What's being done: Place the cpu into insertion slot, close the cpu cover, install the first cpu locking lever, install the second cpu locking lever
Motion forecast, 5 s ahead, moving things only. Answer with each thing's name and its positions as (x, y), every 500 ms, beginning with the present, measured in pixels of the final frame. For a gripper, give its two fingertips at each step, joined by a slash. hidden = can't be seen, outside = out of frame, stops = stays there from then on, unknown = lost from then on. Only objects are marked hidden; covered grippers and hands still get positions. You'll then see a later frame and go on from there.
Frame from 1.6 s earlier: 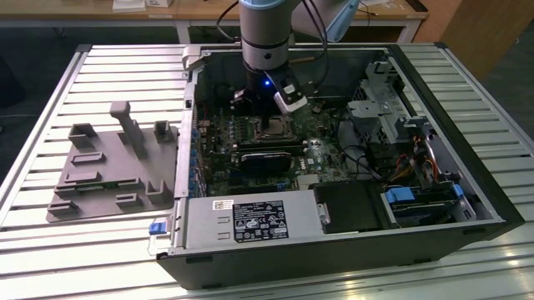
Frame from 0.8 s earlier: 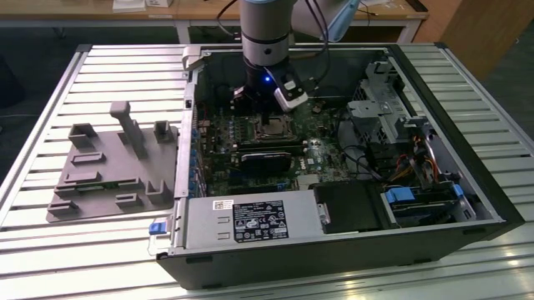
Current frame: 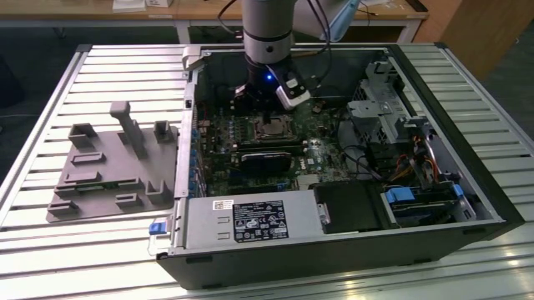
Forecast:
gripper: (267, 123)/(267, 123) (272, 122)/(271, 122) (274, 122)/(274, 122) (275, 120)/(275, 120) (276, 117)/(276, 117) (276, 114)/(276, 114) (276, 114)/(276, 114) (276, 114)/(276, 114) (276, 114)/(276, 114) (273, 114)/(273, 114) (265, 114)/(265, 114)

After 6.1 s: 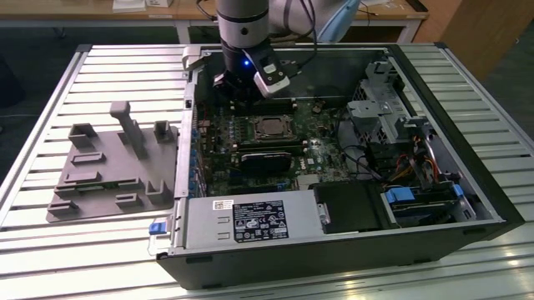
second metal CPU locking lever: (251, 107) (251, 107) (251, 107) (251, 107) (251, 107) (251, 107) (252, 107) (255, 107) (258, 107) (261, 108) (264, 108)
gripper: (252, 115)/(251, 115) (249, 113)/(248, 113) (246, 110)/(246, 110) (244, 107)/(244, 107) (244, 103)/(244, 103) (244, 102)/(244, 102) (245, 102)/(245, 102) (250, 102)/(249, 102) (254, 102)/(254, 102) stops

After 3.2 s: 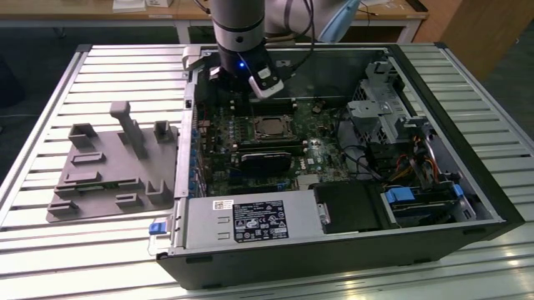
second metal CPU locking lever: (253, 107) (256, 107) (259, 108) (262, 108) stops
gripper: (247, 102)/(247, 102) (251, 102)/(251, 102) (256, 102)/(256, 102) (258, 103)/(258, 103) (259, 103)/(259, 103) (264, 102)/(264, 102) (268, 102)/(268, 102) (270, 103)/(270, 103) stops

